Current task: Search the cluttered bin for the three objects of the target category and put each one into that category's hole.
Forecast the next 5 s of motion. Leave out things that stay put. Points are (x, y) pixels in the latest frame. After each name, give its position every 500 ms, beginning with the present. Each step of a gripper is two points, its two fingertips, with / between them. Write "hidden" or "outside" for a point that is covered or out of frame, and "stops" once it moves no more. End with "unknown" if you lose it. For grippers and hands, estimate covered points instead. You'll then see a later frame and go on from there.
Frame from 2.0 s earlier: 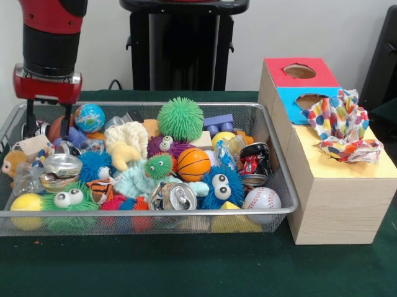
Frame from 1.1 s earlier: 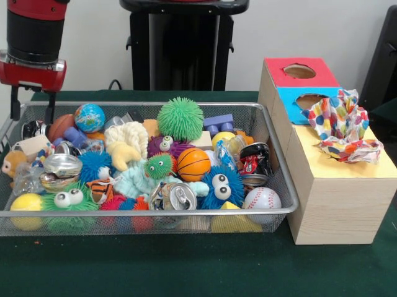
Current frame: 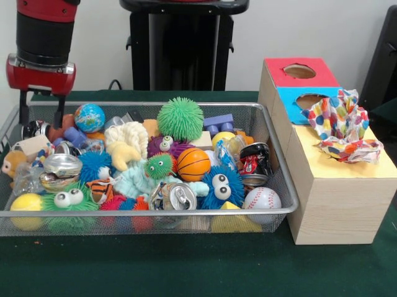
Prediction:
crumpled polka-dot paper: (45, 163) (45, 163) (45, 163) (45, 163) (45, 163) (43, 165) (43, 166) (40, 167) (38, 167) stops
crushed clear plastic bottle: (29, 181) (29, 181) (29, 181) (29, 181) (29, 181) (26, 182) (25, 183) (21, 183) stops
gripper: (50, 128)/(25, 126) (63, 140)/(39, 139) (76, 149)/(53, 149) (71, 148)/(49, 148) (65, 148)/(42, 148) (66, 154)/(43, 154) (66, 157)/(44, 157) (58, 157)/(35, 157) (48, 157)/(24, 156) (39, 156)/(14, 155) (40, 158)/(15, 158)

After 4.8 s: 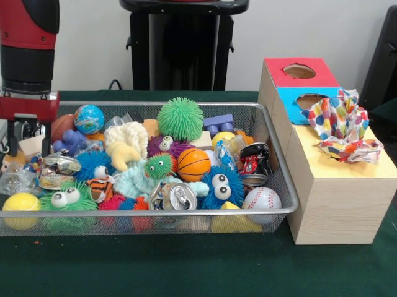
crumpled polka-dot paper: (37, 167) (37, 167) (38, 167) (41, 171) (42, 171) (40, 158) (48, 129) (90, 100) (161, 68) (222, 26) (271, 4)
crushed silver and gold can: (58, 172) (58, 172) (58, 172) (61, 171) (63, 170) (65, 169) (76, 163) (92, 156) (99, 155) stops
crushed clear plastic bottle: (19, 182) (19, 182) (19, 183) (21, 183) (22, 182) (20, 179) (23, 180) (29, 186) stops
gripper: (39, 157)/(14, 156) (42, 159)/(18, 159) (49, 163)/(25, 163) (55, 175)/(31, 175) (47, 184)/(47, 184) (39, 167)/(39, 167) (40, 118)/(40, 118) (86, 84)/(86, 84) (165, 52)/(165, 52) outside outside

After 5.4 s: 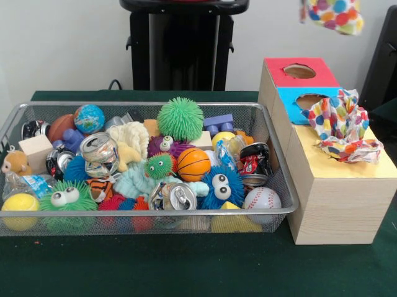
crumpled polka-dot paper: (332, 1) (365, 19) (357, 49) (342, 73) (329, 92) (324, 104) (321, 110) (328, 112) (349, 111) (348, 117) (341, 123)
gripper: outside outside (360, 29)/(360, 29) (340, 55)/(340, 55) (329, 73)/(329, 73) (324, 86)/(324, 86) (313, 95)/(313, 95) (327, 98)/(327, 98) (353, 95)/(353, 95) (353, 101)/(353, 101) (336, 117)/(336, 117)

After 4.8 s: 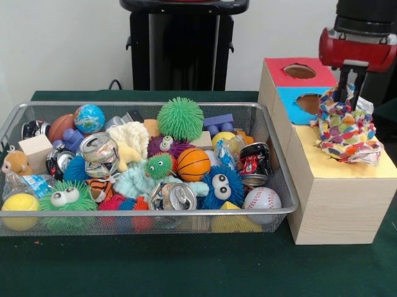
crumpled polka-dot paper: (344, 121) (335, 126) (337, 129) (341, 133) (347, 138) (346, 144) (341, 165) (340, 170) (340, 169) (340, 166) (340, 165)
crumpled polka-dot paper: (347, 131) (349, 131) (351, 134) (354, 138) (358, 141) (356, 142) (360, 142) (361, 142) (361, 141) (360, 136) (359, 133)
gripper: (342, 109)/(342, 109) (324, 127)/(324, 127) (325, 137)/(325, 137) (331, 141)/(331, 141) (341, 148)/(341, 148) (341, 156)/(341, 156) (324, 189)/(324, 189) (325, 192)/(324, 192) (328, 192)/(324, 191) (332, 172)/(326, 171) (334, 140)/(334, 140)

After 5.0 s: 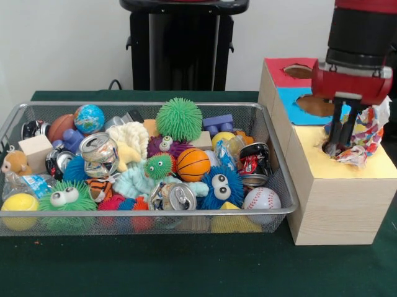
gripper: (335, 141)/(335, 141) (323, 126)/(323, 126) (326, 104)/(326, 104) (341, 92)/(341, 92) (338, 93)/(338, 93) (332, 99)/(332, 99) (338, 105)/(338, 105) (352, 109)/(352, 109) (355, 120)/(355, 120) (349, 136)/(349, 136) (350, 140)/(350, 140)

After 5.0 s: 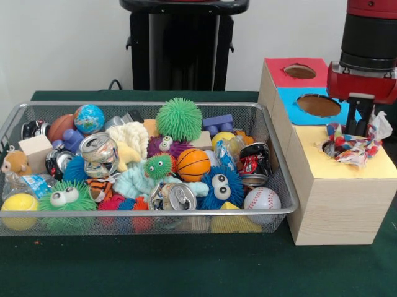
crumpled polka-dot paper: (359, 141) (360, 143) (355, 147) (342, 151) (344, 158) hidden hidden hidden (346, 162) (347, 156) (347, 155)
gripper: (350, 140)/(350, 140) (351, 143)/(351, 143) (345, 150)/(345, 150) (326, 162)/(326, 162) (322, 175)/(322, 175) (319, 189)/(319, 189) (320, 191)/(320, 191) (321, 191)/(321, 191) (320, 183)/(320, 183) (324, 164)/(324, 164) (327, 157)/(327, 157)

